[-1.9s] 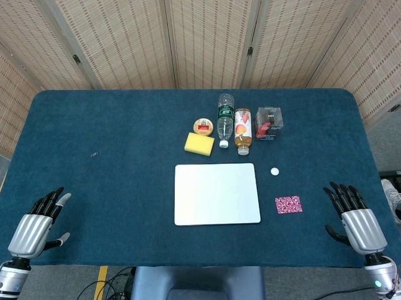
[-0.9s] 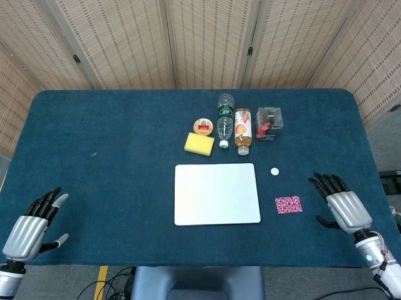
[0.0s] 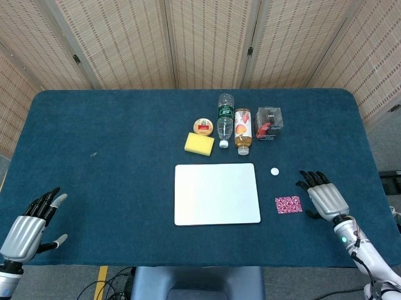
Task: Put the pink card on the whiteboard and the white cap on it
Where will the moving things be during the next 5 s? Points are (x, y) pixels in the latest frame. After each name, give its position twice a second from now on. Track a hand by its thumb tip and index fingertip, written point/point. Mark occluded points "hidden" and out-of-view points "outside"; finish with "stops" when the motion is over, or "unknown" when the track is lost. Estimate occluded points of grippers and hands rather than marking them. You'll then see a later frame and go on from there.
pink patterned card: (289, 204) (289, 204) (289, 204) (289, 204) (289, 204) (288, 205) (284, 201) (257, 192) (241, 189) stops
left robot hand: (66, 236)/(66, 195) (65, 236)/(64, 195) (63, 237)/(61, 196) (62, 236)/(59, 195) (60, 235)/(58, 194) (59, 234)/(56, 193) (61, 234)/(58, 194) (58, 234)/(54, 193) (56, 235)/(51, 193) (55, 235)/(50, 193) (60, 234)/(57, 193)
right robot hand: (306, 212)/(296, 184) (299, 214)/(289, 187) (295, 216)/(285, 191) (293, 215)/(285, 192) (292, 214)/(284, 193) (291, 213)/(284, 194) (288, 209)/(280, 190) (261, 200)/(253, 182) (246, 197)/(233, 172) (250, 198)/(236, 167) (277, 191)/(268, 164)

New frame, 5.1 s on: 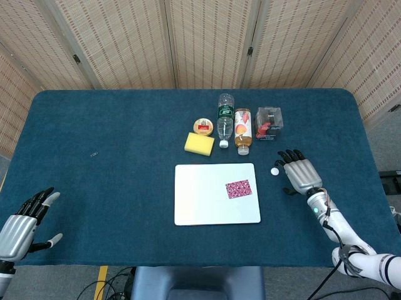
small white cap: (274, 171) (274, 171) (274, 171) (274, 171) (274, 172) (273, 172) (259, 178) (246, 184) (241, 185) stops
left robot hand: (61, 234)/(59, 193) (61, 234)/(59, 193) (60, 232)/(58, 191) (60, 231)/(58, 190) (60, 231)/(57, 189) (60, 231)/(57, 189) (59, 231)/(56, 189) (54, 230)/(49, 188) (52, 230)/(46, 188) (53, 230)/(48, 188) (60, 230)/(56, 189)
right robot hand: (283, 189)/(276, 164) (279, 182)/(274, 161) (277, 179)/(273, 163) (277, 178)/(273, 166) (276, 178)/(273, 167) (274, 179)/(271, 167) (261, 185)/(256, 173) (248, 190)/(242, 179) (247, 193)/(234, 173) (264, 189)/(254, 162) (301, 200)/(298, 167)

